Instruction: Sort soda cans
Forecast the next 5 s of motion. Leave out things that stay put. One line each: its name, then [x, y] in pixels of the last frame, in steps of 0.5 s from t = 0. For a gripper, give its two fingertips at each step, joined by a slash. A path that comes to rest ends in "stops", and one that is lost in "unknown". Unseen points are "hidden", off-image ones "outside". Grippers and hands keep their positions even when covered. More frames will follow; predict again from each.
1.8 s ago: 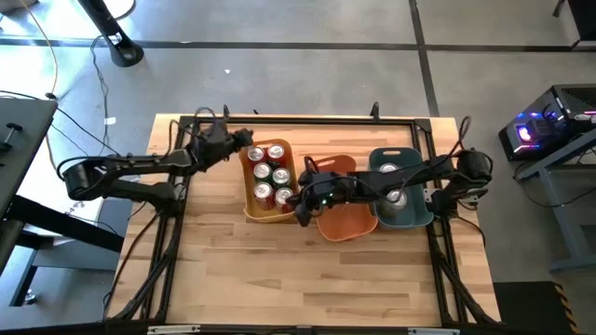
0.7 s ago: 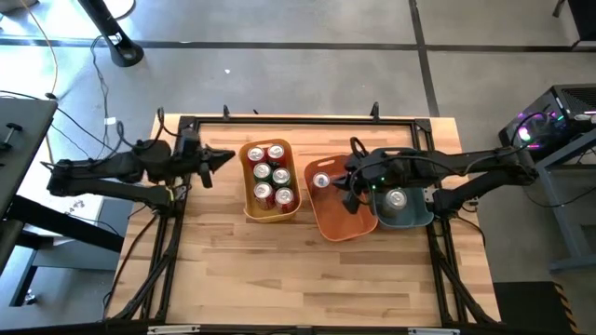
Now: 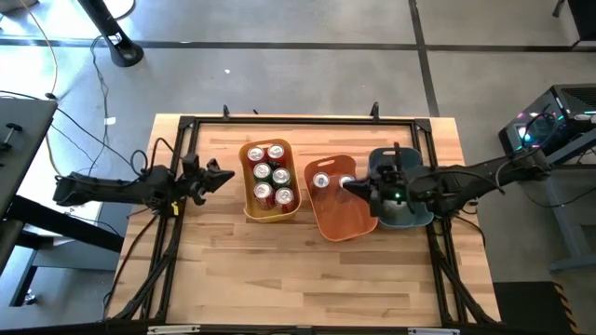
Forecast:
orange plastic bin: [340, 198] [340, 198] [340, 198] [335, 193] [328, 185] [326, 180] stops
teal plastic bin: [399, 188] [399, 188] [399, 188] [399, 188] [399, 188] [399, 188] [399, 188] [398, 188] [391, 184] [386, 176] [386, 169]
slim silver can: [319, 185] [319, 185] [319, 185] [317, 180] [313, 170] [312, 165] stops
slim silver can: [346, 188] [346, 188] [346, 188] [342, 183] [337, 175] [335, 170] stops
wide silver can: hidden [387, 177] [387, 177] [387, 177] [387, 177] [387, 177] [387, 177] [387, 177] [381, 173] [378, 165] [379, 157]
wide silver can: hidden hidden [394, 202] hidden hidden hidden [394, 202] [393, 202] [389, 197] [383, 189] [380, 181]
robot's right gripper: [342, 185]/[342, 185] [344, 199]/[344, 199] [381, 237]/[381, 237] [375, 233]/[375, 233] [350, 230]/[350, 230] [344, 220]/[344, 220] [398, 240]/[398, 240] [435, 232]/[435, 232] [433, 220]/[433, 220] [422, 213]/[422, 213] [408, 214]/[408, 214]

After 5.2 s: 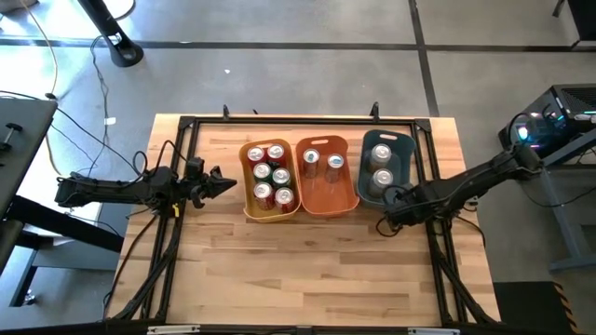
robot's right gripper: [411, 218]/[411, 218] [401, 221]/[401, 221] [364, 196]/[364, 196] [356, 182]/[356, 182] [361, 189]/[361, 189] [365, 191]/[365, 191] [369, 194]/[369, 194] [366, 203]/[366, 203] [368, 202]/[368, 202] [376, 195]/[376, 195] [375, 196]/[375, 196]

